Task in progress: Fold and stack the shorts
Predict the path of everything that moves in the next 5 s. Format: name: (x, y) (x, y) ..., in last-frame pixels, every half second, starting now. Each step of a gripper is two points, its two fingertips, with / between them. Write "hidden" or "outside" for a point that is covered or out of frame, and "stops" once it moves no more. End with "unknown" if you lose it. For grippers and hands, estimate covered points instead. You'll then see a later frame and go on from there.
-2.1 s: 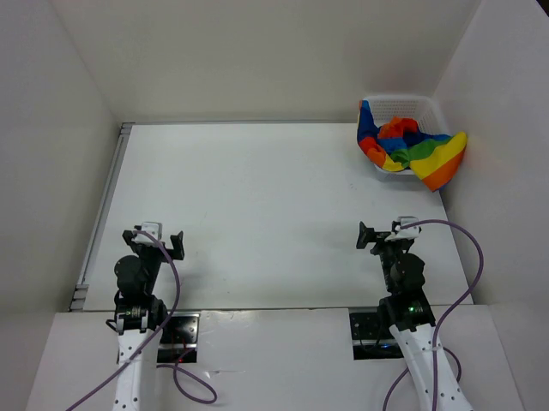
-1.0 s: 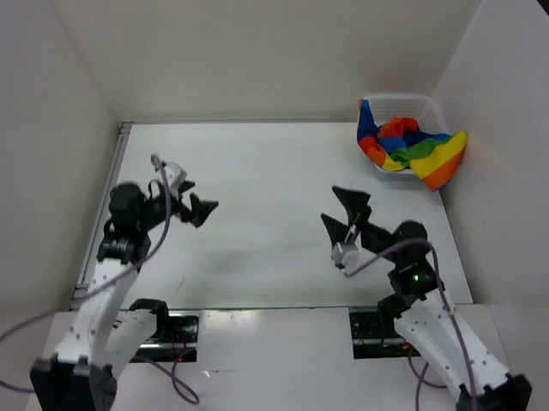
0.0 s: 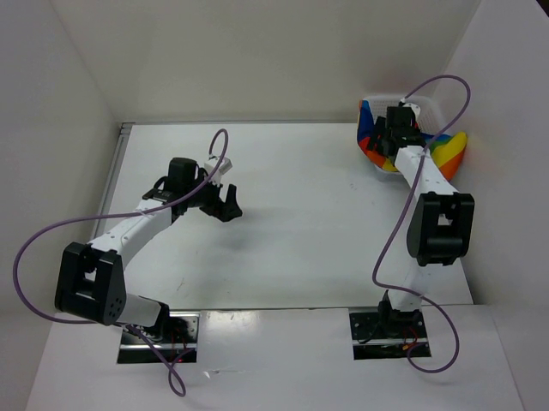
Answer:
rainbow striped shorts: (413, 150) (413, 150) (412, 149) (406, 134) (365, 133) (259, 199) (244, 200) (237, 201) (233, 204) stops
robot's left gripper: (223, 202)/(242, 213) (223, 201)/(241, 212) (222, 201)/(241, 212) (220, 195)/(239, 208) (196, 179)/(219, 191) (162, 176)/(188, 182) (178, 209)/(201, 214) (178, 238)/(202, 243) (173, 205)/(198, 211) (188, 231)/(210, 237) (196, 246)/(215, 250)
robot's right gripper: (375, 146)/(397, 153) (383, 152)/(386, 154) (380, 151)/(380, 151) (393, 95)/(393, 95) outside (241, 119)/(267, 111) (290, 188)/(312, 172) (308, 243)/(315, 227) (231, 235)/(232, 229) (255, 172)/(267, 153) (275, 164)/(291, 152)

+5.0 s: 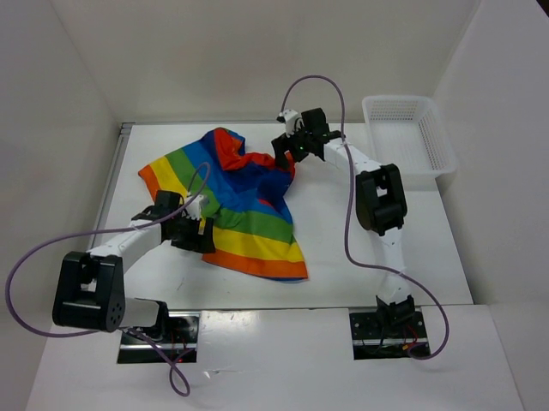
rainbow striped shorts: (233, 204) (233, 207) (231, 213) (214, 192) (218, 190) (216, 190) (215, 189) (214, 188) (254, 201) (271, 212) (267, 214)
robot's left gripper: (196, 246)/(215, 250) (210, 252)/(210, 252) (190, 223)/(190, 223) (149, 178)/(171, 178) (163, 255)/(184, 261) (157, 266)/(178, 271) (166, 262)/(166, 262) (165, 264)/(165, 264) (189, 257)/(189, 257) (191, 239)/(209, 249) (195, 243)/(212, 251)
robot's right gripper: (275, 165)/(291, 152) (281, 175)/(281, 175) (287, 195)/(287, 195) (261, 159)/(277, 153) (291, 184)/(304, 176) (287, 212)/(298, 201) (278, 217)/(287, 203) (273, 219)/(273, 219) (328, 267)/(328, 267) (325, 210)/(333, 190) (317, 192)/(324, 188)

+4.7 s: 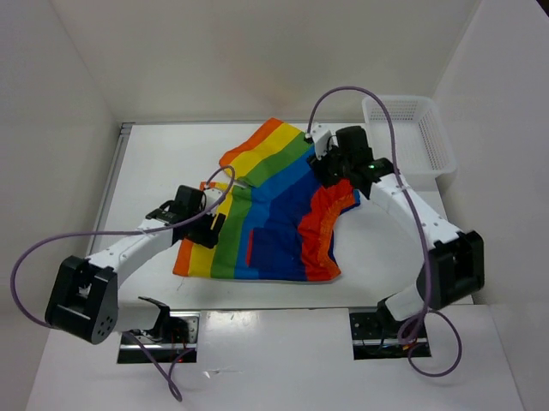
rainbow striped shorts: (271, 212) (264, 215) (259, 214) (257, 213) (257, 213) (257, 216) (253, 222) (252, 223) (252, 223) (254, 215) (257, 201)
robot's left gripper: (199, 233)/(217, 241) (194, 252)/(207, 258) (208, 222)/(225, 230) (185, 167)/(204, 170) (204, 171)/(218, 172) (208, 181)/(208, 181) (188, 203)/(201, 203) (195, 136)/(214, 138) (225, 143)/(240, 146) (234, 128)/(234, 128) (211, 96)/(211, 96)
robot's right gripper: (315, 177)/(323, 170) (320, 191)/(327, 188) (306, 166)/(315, 163) (321, 162)/(334, 156) (331, 177)/(346, 169) (333, 191)/(349, 181) (330, 188)/(336, 184) (327, 188)/(327, 188) (327, 188)/(327, 188) (331, 172)/(331, 172) (332, 126)/(332, 126)

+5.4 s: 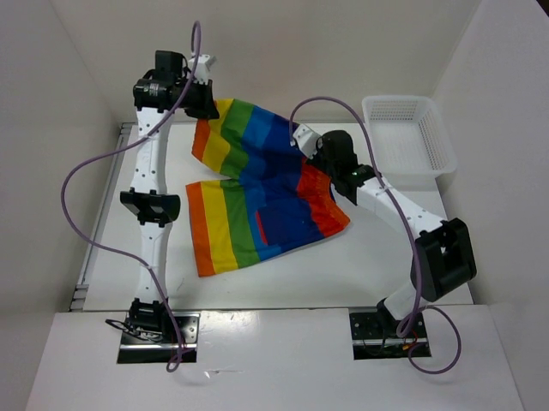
rainbow striped shorts: (259, 190) (255, 183) (253, 179) (256, 191) (255, 198) (250, 216) (242, 238) (235, 253) stops
robot's left gripper: (220, 116)/(220, 116) (243, 91)/(243, 91) (238, 75)/(238, 75) (248, 111)/(248, 111) (247, 128)/(247, 128) (230, 151)/(230, 151) (180, 216)/(184, 217) (162, 232)/(182, 237) (163, 223)/(189, 228) (166, 224)/(191, 224) (177, 249)/(179, 249)
robot's right gripper: (327, 154)/(327, 154) (328, 163)/(328, 163) (329, 167)/(329, 167) (331, 171)/(331, 171) (329, 175)/(329, 175) (332, 181)/(332, 181) (314, 204)/(314, 203) (300, 265)/(294, 237) (306, 267)/(301, 238) (310, 260)/(309, 237) (309, 241)/(309, 241)

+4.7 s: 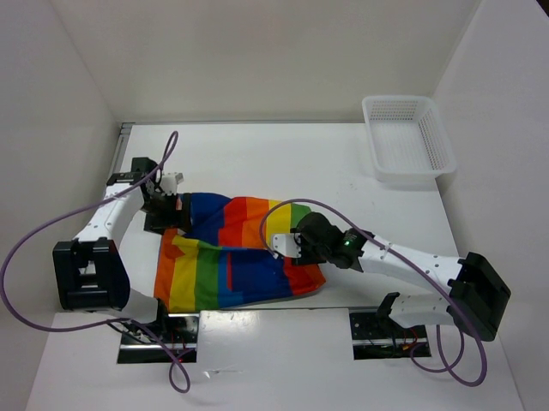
rainbow striped shorts: (235, 253) (234, 253) (236, 257) (237, 259) (237, 259) (235, 219) (235, 202) (235, 201) (235, 201) (236, 198) (237, 190)
robot's left gripper: (169, 234)/(192, 233) (178, 256)/(178, 256) (171, 260)/(184, 264) (175, 203)/(193, 204) (199, 215)/(207, 215) (199, 190)/(199, 190) (177, 164)/(198, 165) (173, 216)/(192, 214) (184, 223)/(188, 222) (183, 214)/(183, 214) (166, 177)/(166, 177)
robot's right gripper: (309, 252)/(309, 236) (308, 242)/(308, 242) (316, 285)/(302, 262) (302, 206)/(315, 183) (305, 236)/(317, 222) (300, 197)/(300, 197) (297, 159)/(318, 151) (310, 193)/(331, 195) (305, 195)/(322, 200) (313, 196)/(313, 196) (313, 172)/(313, 172)

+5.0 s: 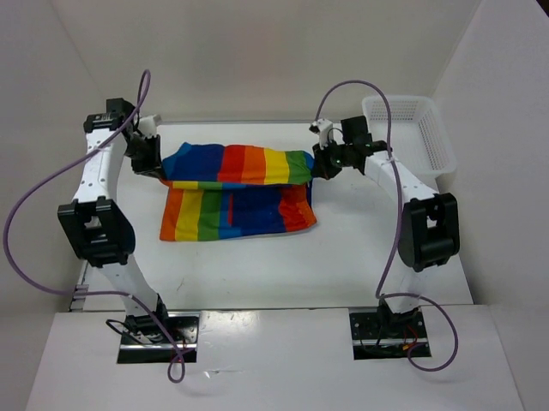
rainbow striped shorts: (237, 190) (227, 207) (223, 205) (223, 205) (223, 205) (223, 205) (228, 200) (234, 197) (236, 196) (237, 191) (237, 191)
robot's left gripper: (165, 178)/(165, 178) (163, 239)/(163, 239) (149, 241)/(163, 240) (142, 173)/(163, 171) (164, 176)/(182, 174) (171, 174)/(179, 173) (173, 174)/(173, 174) (173, 173)/(173, 173) (181, 166)/(181, 166) (183, 155)/(183, 155) (174, 162)/(188, 163)
robot's right gripper: (312, 174)/(312, 174) (309, 232)/(309, 232) (312, 237)/(319, 220) (307, 174)/(319, 164) (290, 181)/(300, 172) (284, 193)/(287, 190) (289, 169)/(289, 169) (304, 152)/(305, 151) (284, 147)/(287, 145) (286, 174)/(287, 173) (288, 176)/(289, 175)

